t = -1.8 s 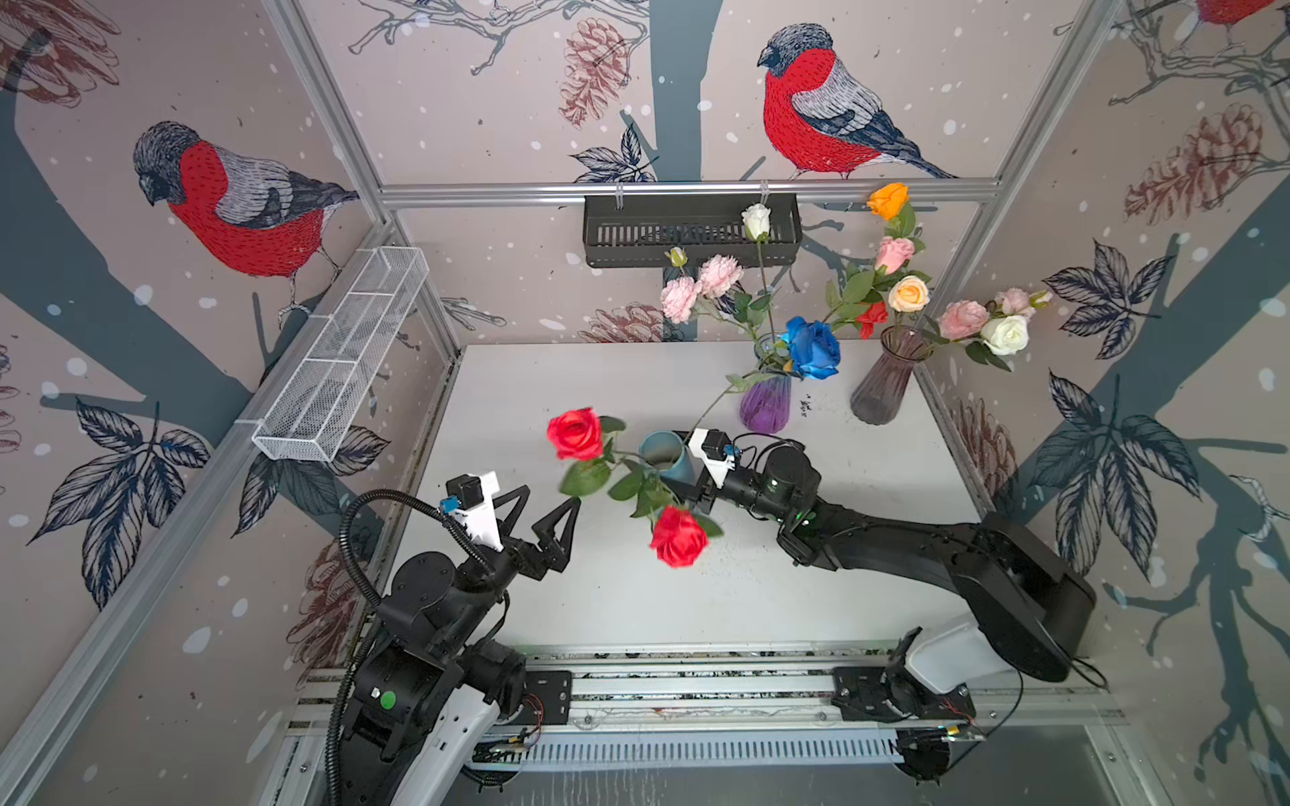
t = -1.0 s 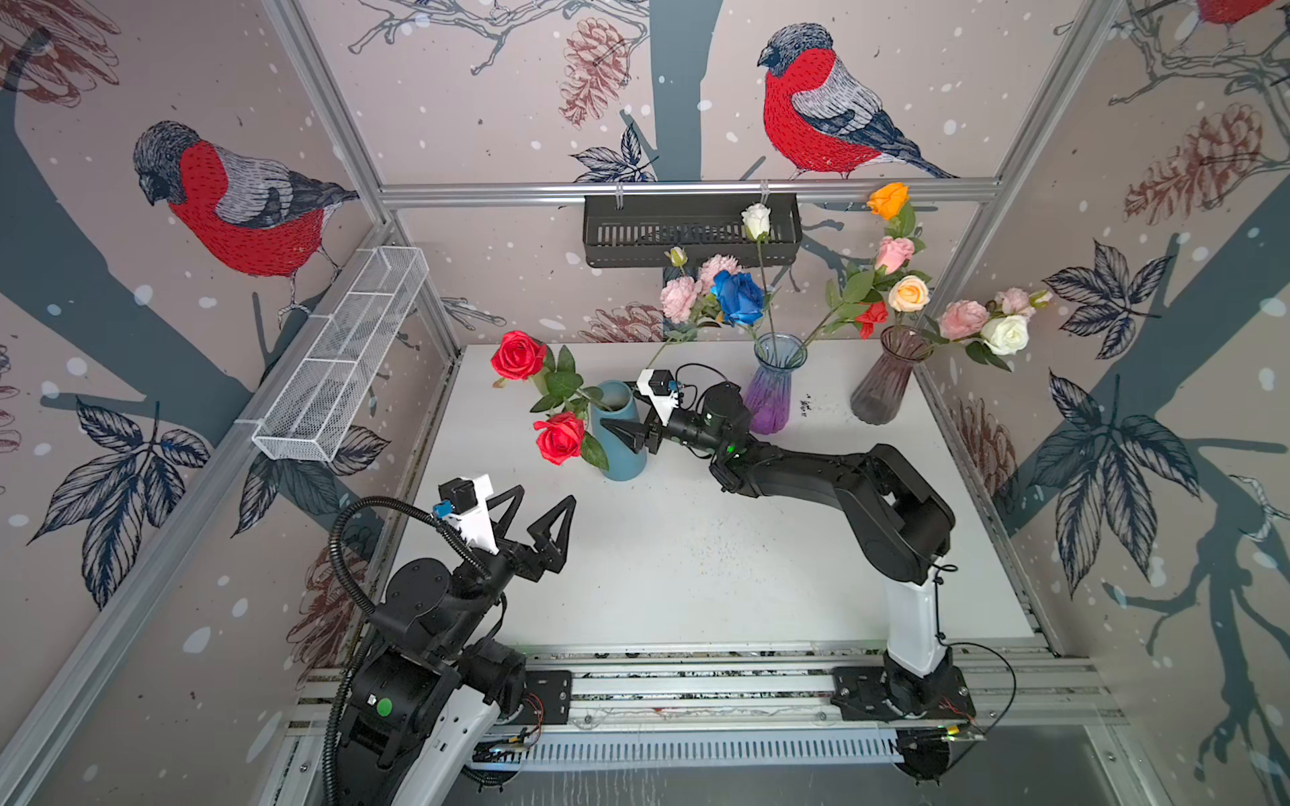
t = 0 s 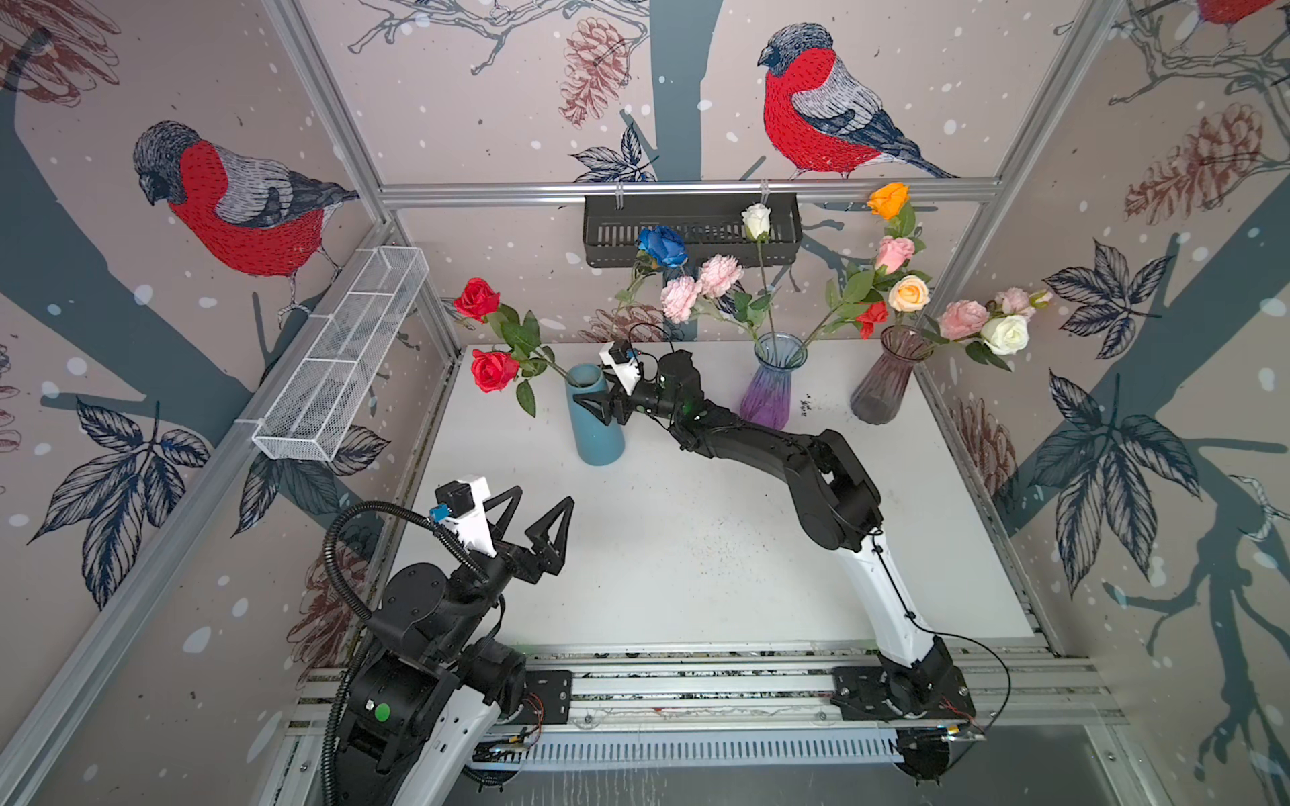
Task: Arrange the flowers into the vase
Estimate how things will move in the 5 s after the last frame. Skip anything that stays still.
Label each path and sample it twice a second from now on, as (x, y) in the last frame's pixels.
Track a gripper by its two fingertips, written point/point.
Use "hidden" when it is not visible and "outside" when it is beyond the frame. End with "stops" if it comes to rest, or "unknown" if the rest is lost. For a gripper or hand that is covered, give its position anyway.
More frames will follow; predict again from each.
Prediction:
red rose: (504, 324) (500, 320) (510, 342) (525, 364) (528, 369) (527, 369) (526, 369) stops
red rose: (512, 375) (504, 375) (532, 407) (562, 416) (564, 419) (564, 420) (566, 421) (566, 421) (564, 419) (558, 418) (542, 421)
blue rose: (649, 268) (643, 260) (650, 267) (664, 287) (669, 292) (669, 292) (669, 292) (663, 290) (633, 278) (588, 288) (542, 304)
robot's right gripper: (572, 396)/(590, 370) (571, 397)/(588, 371) (577, 406)/(594, 377) (573, 412)/(593, 375) (582, 409)/(603, 370) (608, 389)/(624, 363) (597, 352)/(604, 346) (614, 353)/(630, 344) (599, 327)/(601, 326) (565, 339)/(567, 337) (544, 368)/(573, 332)

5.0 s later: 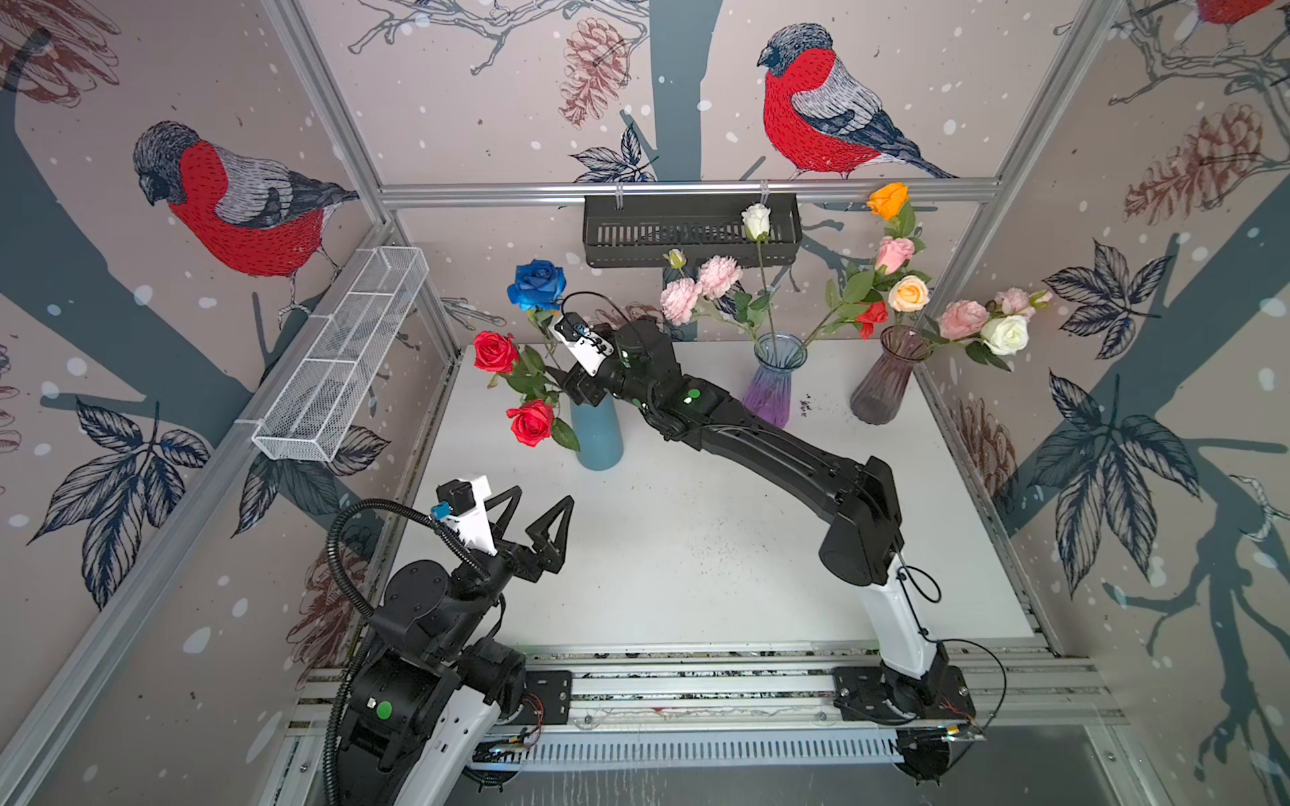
blue rose: (542, 304) (509, 329) (482, 347) stops
robot's left gripper: (521, 488)/(571, 498) (521, 488)/(571, 498) (525, 486)/(574, 495) (521, 488)/(570, 487) (515, 500)/(557, 486) (481, 498)/(529, 475) (457, 482)/(512, 459) (470, 476)/(525, 457) (492, 485)/(543, 478) (475, 459)/(526, 444) (492, 452)/(543, 446)
robot's right gripper: (544, 368)/(573, 333) (540, 351)/(569, 304) (614, 328)/(657, 294) (799, 409)/(854, 395) (854, 473)/(913, 473) (868, 469)/(929, 474) (873, 463)/(934, 473) (860, 465)/(917, 476) (855, 449)/(910, 460) (857, 442)/(909, 450) (864, 441)/(916, 454)

